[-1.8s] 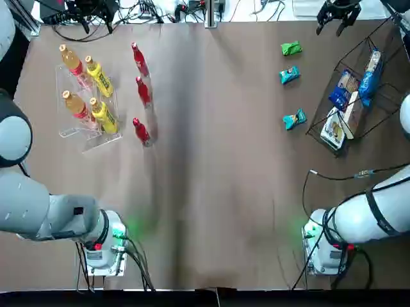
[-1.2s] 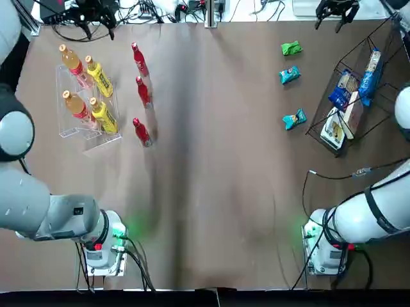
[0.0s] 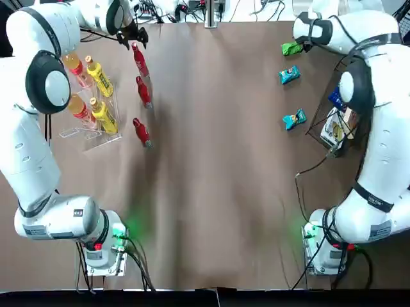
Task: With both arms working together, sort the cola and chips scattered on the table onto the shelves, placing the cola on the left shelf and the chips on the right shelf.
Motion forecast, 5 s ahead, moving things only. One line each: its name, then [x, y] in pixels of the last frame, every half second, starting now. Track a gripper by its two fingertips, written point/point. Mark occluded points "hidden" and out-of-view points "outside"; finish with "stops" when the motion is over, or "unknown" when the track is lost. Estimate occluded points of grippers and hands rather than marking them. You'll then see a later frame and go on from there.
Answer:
green chip bag: [291, 48] [292, 48] [292, 47] [292, 46] [304, 37] [337, 29] [376, 26] [399, 26] [407, 28] [407, 29] [406, 32]
left gripper: [128, 49]/[145, 48] [128, 50]/[143, 48] [128, 51]/[141, 49] [128, 52]/[139, 49] [130, 53]/[138, 50] [132, 51]/[136, 49] [127, 46]/[130, 43] [121, 44]/[128, 41] [123, 49]/[138, 46] [127, 49]/[139, 47] [129, 50]/[139, 49]
right gripper: [295, 40]/[302, 52] [293, 42]/[300, 52] [292, 43]/[297, 52] [291, 44]/[295, 51] [305, 33]/[309, 38] [340, 22]/[344, 25] [380, 17]/[384, 20] [401, 16]/[405, 19] [406, 19]/[409, 21] [404, 20]/[409, 23] [403, 22]/[409, 25]

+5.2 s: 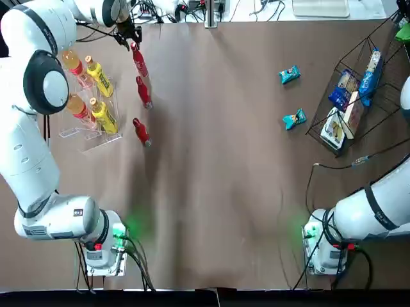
red cola bottle: [139, 61] [138, 60] [127, 51] [84, 51] [52, 60] [43, 74] [53, 91] [58, 102] [57, 105] [56, 109] [56, 109]
green chip bag: [405, 33] [402, 40] [402, 40] [397, 34] [400, 36] [405, 42] hidden hidden hidden [404, 40] [404, 40]
left gripper: [129, 51]/[139, 49] [130, 50]/[136, 48] [119, 39]/[126, 36] [71, 33]/[79, 31] [33, 39]/[44, 37] [24, 55]/[35, 52] [37, 74]/[47, 73] [44, 82]/[54, 81] [45, 69]/[60, 68] [46, 56]/[66, 55] [101, 54]/[120, 54]
right gripper: [402, 23]/[409, 26] [396, 27]/[409, 28] [395, 26]/[409, 28] [388, 29]/[408, 29] [390, 29]/[409, 29] [380, 31]/[396, 33] [341, 45]/[355, 49] [305, 61]/[315, 68] [298, 66]/[307, 73] [290, 71]/[298, 78] [290, 74]/[293, 79]

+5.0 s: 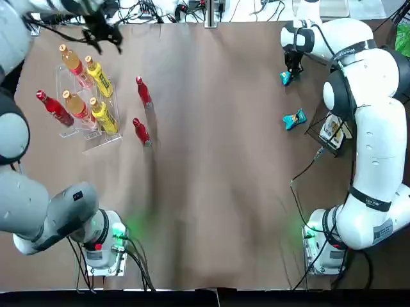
red cola bottle: [144, 93] [144, 93] [144, 93] [144, 93] [144, 93] [142, 89] [117, 66] [78, 65] [61, 71] [54, 79] [54, 85]
teal chip bag: [290, 76] [306, 60] [348, 41] [388, 34] [398, 46] [401, 47] [403, 46] [396, 56] [397, 56] [397, 56] hidden
left gripper: [101, 54]/[120, 54] [127, 72]/[144, 72] [133, 80]/[146, 79] [133, 84]/[144, 83] [136, 85]/[143, 83] [135, 81]/[141, 79] [108, 53]/[115, 51] [66, 50]/[74, 48] [48, 55]/[57, 54] [41, 64]/[50, 65] [43, 68]/[53, 72]
right gripper: [290, 74]/[293, 79] [306, 56]/[311, 60] [347, 35]/[354, 37] [386, 25]/[395, 26] [394, 39]/[405, 40] [395, 40]/[407, 41] [396, 37]/[409, 40] [395, 41]/[409, 43] [384, 39]/[400, 41] [346, 45]/[364, 45] [320, 79]/[333, 82]

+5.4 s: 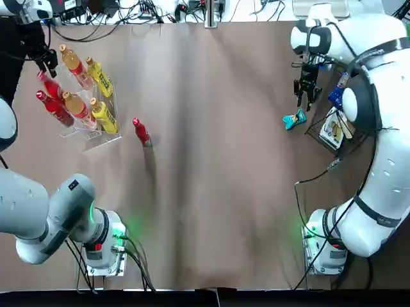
red cola bottle: [142, 132] [142, 132] [142, 132] [142, 132] [142, 132] [142, 132] [142, 132] [142, 132] [142, 132] [142, 132] [139, 117]
teal chip bag: [295, 119] [295, 119] [293, 122] [305, 95] [317, 69] [378, 50] [393, 64] [388, 75] [384, 84] [383, 88] [383, 88]
left gripper: [44, 72]/[54, 77] [45, 47]/[66, 55] [101, 70]/[121, 76] [113, 91]/[131, 97] [125, 112]/[141, 118] [129, 118]/[143, 123] [131, 121]/[142, 124] [133, 122]/[141, 125] [134, 124]/[141, 126] [134, 125]/[140, 126] [131, 107]/[137, 108]
right gripper: [299, 107]/[307, 111] [293, 113]/[302, 117] [291, 118]/[299, 120] [303, 91]/[309, 93] [314, 64]/[320, 66] [375, 42]/[382, 44] [389, 58]/[397, 59] [382, 70]/[395, 71] [379, 64]/[393, 66] [375, 47]/[396, 49] [351, 22]/[367, 28]

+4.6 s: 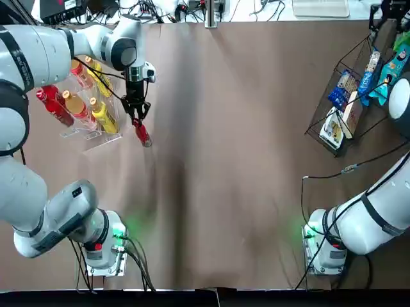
red cola bottle: [142, 132] [137, 112] [113, 81] [83, 65] [56, 61] [47, 60] [52, 62] [53, 64] stops
left gripper: [134, 125]/[140, 126] [128, 101]/[135, 103] [102, 65]/[109, 70] [73, 46]/[80, 51] [47, 38]/[53, 43] [35, 36]/[41, 41] [40, 41]/[46, 46] [42, 43]/[47, 48] [43, 43]/[48, 48] [45, 43]/[51, 48] [57, 42]/[63, 52]
right gripper: [373, 42]/[397, 44] [347, 19]/[362, 25] [343, 22]/[357, 27] [340, 22]/[361, 26] [332, 28]/[352, 28] [331, 37]/[352, 36] [330, 37]/[352, 35] [328, 35]/[350, 32] [324, 35]/[346, 32] [324, 31]/[346, 28] [325, 27]/[347, 25]

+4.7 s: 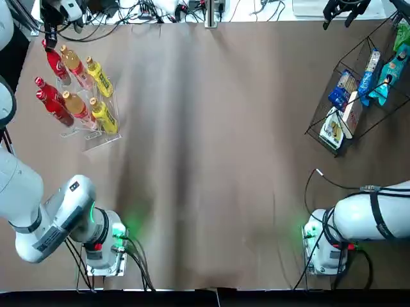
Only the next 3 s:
left gripper: [46, 43]/[52, 48] [62, 42]/[68, 54] [83, 39]/[94, 54] [104, 34]/[124, 47] [99, 27]/[120, 29] [82, 21]/[104, 19] [72, 21]/[97, 26]
right gripper: [325, 29]/[347, 27] [326, 26]/[348, 24] [326, 24]/[349, 22] [327, 24]/[349, 22] [328, 24]/[351, 22] [331, 23]/[354, 21] [334, 22]/[356, 20]

